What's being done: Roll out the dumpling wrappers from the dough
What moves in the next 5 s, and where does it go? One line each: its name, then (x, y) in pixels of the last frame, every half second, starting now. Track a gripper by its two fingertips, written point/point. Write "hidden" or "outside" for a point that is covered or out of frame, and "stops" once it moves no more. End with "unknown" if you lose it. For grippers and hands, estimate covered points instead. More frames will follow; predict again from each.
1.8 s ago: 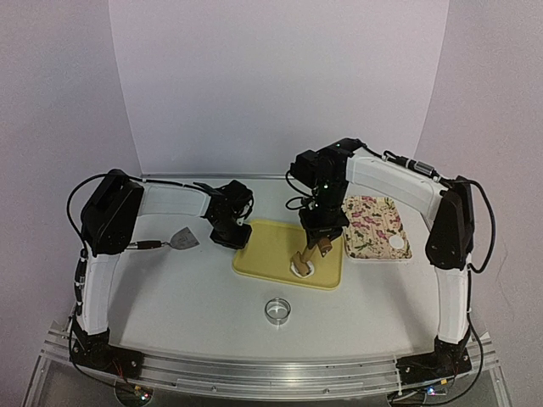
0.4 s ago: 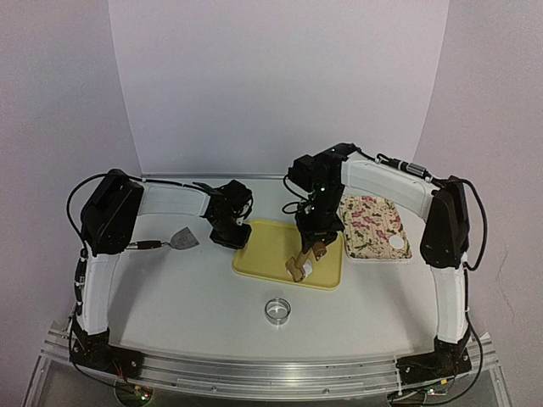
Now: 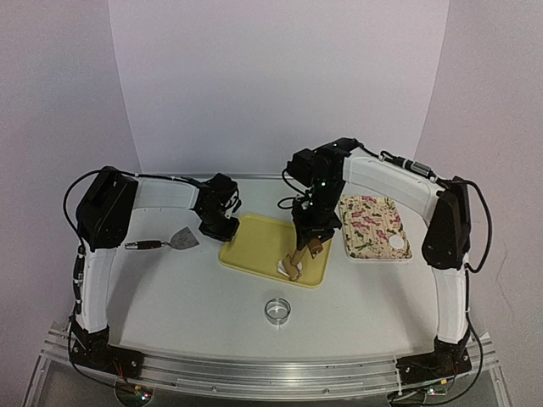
yellow tray: (277, 250) (285, 262) (286, 265) (286, 265) (285, 265) (286, 265) stops
white dough piece: (289, 268) (293, 283) (293, 287) (293, 286) (293, 285) stops
wooden dough roller: (302, 255) (308, 230) (308, 260) (309, 262) (310, 265) (310, 263) (309, 261) (307, 259) (303, 264) (299, 269) (295, 272)
left gripper: (227, 242)/(231, 239) (237, 246)/(241, 243) (238, 246)/(243, 243) (238, 247)/(242, 244) (238, 248)/(242, 245) (239, 246)/(243, 244) (241, 244)/(245, 241) stops
right gripper: (300, 249)/(310, 246) (305, 223)/(316, 221) (305, 257)/(315, 253) (305, 259)/(315, 255) (305, 262)/(315, 257) (305, 261)/(315, 256) (304, 258)/(314, 254) (303, 256)/(313, 252) (299, 261)/(309, 256) (295, 266)/(305, 261) (291, 269)/(302, 264)

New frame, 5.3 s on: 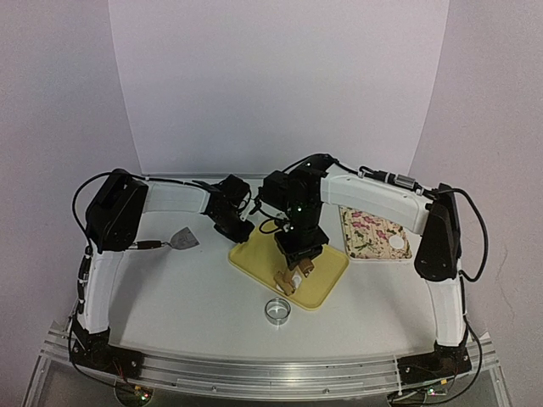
white dough piece: (289, 282) (292, 280) (293, 280) (291, 277) stops
wooden dough roller: (294, 272) (285, 244) (299, 260) (310, 257) (311, 254) (310, 257) (310, 263) (311, 265) (315, 263) (322, 258) (307, 253)
left gripper: (242, 242)/(246, 240) (228, 262)/(233, 260) (222, 268)/(235, 266) (228, 259)/(234, 256) (239, 246)/(243, 243) (247, 238)/(251, 236) (250, 237)/(255, 234) stops
right gripper: (290, 269)/(300, 264) (282, 239)/(292, 235) (295, 256)/(305, 252) (305, 253)/(316, 250) (307, 250)/(317, 246) (305, 254)/(316, 249) (305, 259)/(315, 255) (306, 262)/(316, 257) (310, 262)/(321, 256) (320, 254)/(329, 249) (304, 248)/(314, 244)

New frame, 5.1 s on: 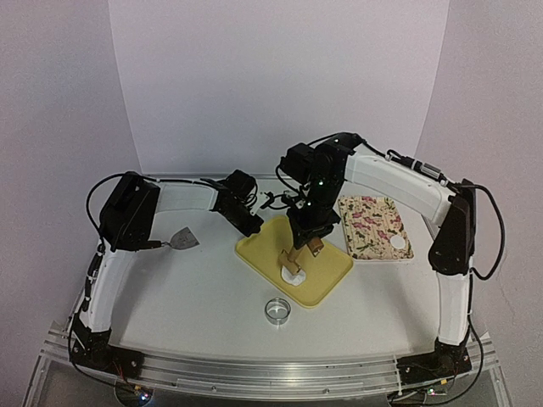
wooden dough roller: (301, 252) (308, 262) (310, 261) (314, 265) (316, 266) (318, 259) (318, 247) (304, 253) (299, 262) (301, 268) (306, 268)
right gripper: (297, 248)/(307, 243) (304, 258)/(314, 254) (306, 256)/(316, 252) (309, 262)/(319, 258) (311, 264)/(321, 259) (312, 256)/(322, 252) (312, 243)/(322, 239) (299, 250)/(310, 246) (296, 259)/(307, 254) (299, 264)/(309, 260) (303, 263)/(313, 259)

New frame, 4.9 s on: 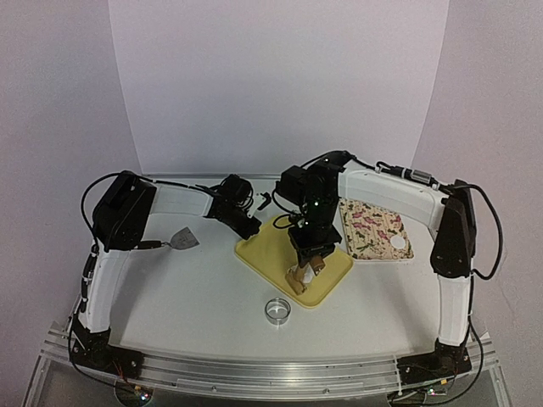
yellow tray: (294, 260) (293, 261) (293, 261) (293, 261) (293, 261) (293, 262) (293, 262) (293, 262) (293, 261) (301, 243) (293, 253)
white dough piece: (300, 274) (300, 274) (300, 273) (302, 274) (302, 275) (304, 275) (305, 275) (304, 275) (304, 275) (303, 255) (286, 266)
wooden dough roller: (305, 270) (311, 260) (315, 260) (314, 265) (313, 269) (309, 268) (310, 244) (322, 235) (328, 234) (326, 242) (312, 240)
left gripper: (248, 239)/(256, 233) (248, 238)/(256, 233) (248, 238)/(256, 233) (247, 239)/(256, 233) (246, 240)/(256, 233) (245, 242)/(256, 237) (249, 234)/(257, 231) (232, 253)/(246, 244) (233, 258)/(243, 252) (246, 229)/(250, 225) (250, 224)/(254, 221)
right gripper: (301, 266)/(311, 262) (307, 256)/(317, 252) (310, 256)/(320, 252) (311, 261)/(321, 257) (310, 265)/(320, 261) (306, 263)/(316, 259) (307, 239)/(317, 235) (319, 230)/(329, 227) (324, 230)/(334, 226) (322, 238)/(332, 234) (308, 237)/(319, 233)

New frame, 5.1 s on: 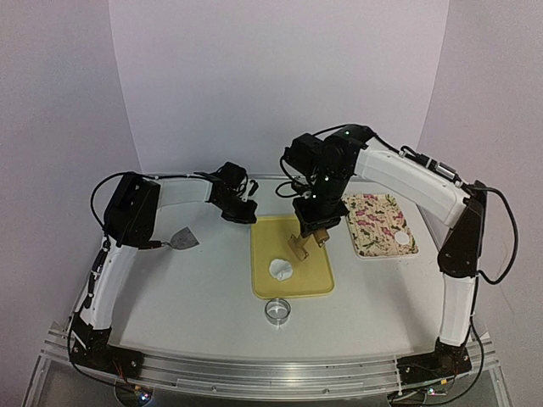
wooden dough roller: (308, 239) (302, 250) (296, 260) (297, 263) (299, 265) (298, 265) (296, 264) (297, 264) (299, 263) (303, 263) (307, 261)
left gripper: (251, 224)/(255, 220) (252, 224)/(256, 221) (252, 224)/(256, 221) (252, 224)/(256, 221) (252, 224)/(256, 221) (252, 224)/(256, 221) (253, 225)/(258, 223) (253, 235)/(261, 233) (250, 252)/(257, 250) stops
right gripper: (305, 237)/(315, 232) (298, 247)/(308, 242) (292, 256)/(302, 252) (292, 259)/(302, 254) (294, 261)/(304, 256) (293, 262)/(303, 257) (291, 261)/(301, 256) (292, 260)/(302, 255) (295, 260)/(305, 255) (303, 258)/(312, 253) (307, 256)/(316, 251)

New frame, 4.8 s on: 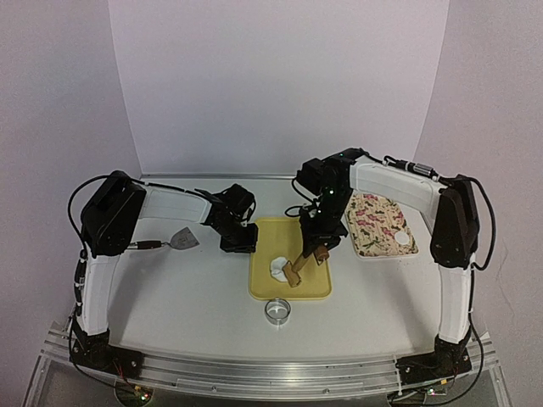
wooden dough roller: (305, 262) (309, 260) (322, 258) (332, 253) (317, 254) (299, 256) (290, 258) stops
right gripper: (305, 257)/(315, 252) (310, 255)/(319, 250) (322, 253)/(332, 248) (330, 248)/(340, 243) (315, 249)/(325, 244) (297, 251)/(307, 246) (287, 254)/(297, 250) (287, 257)/(297, 253) (287, 258)/(297, 254) (288, 257)/(298, 252) (291, 255)/(301, 250)

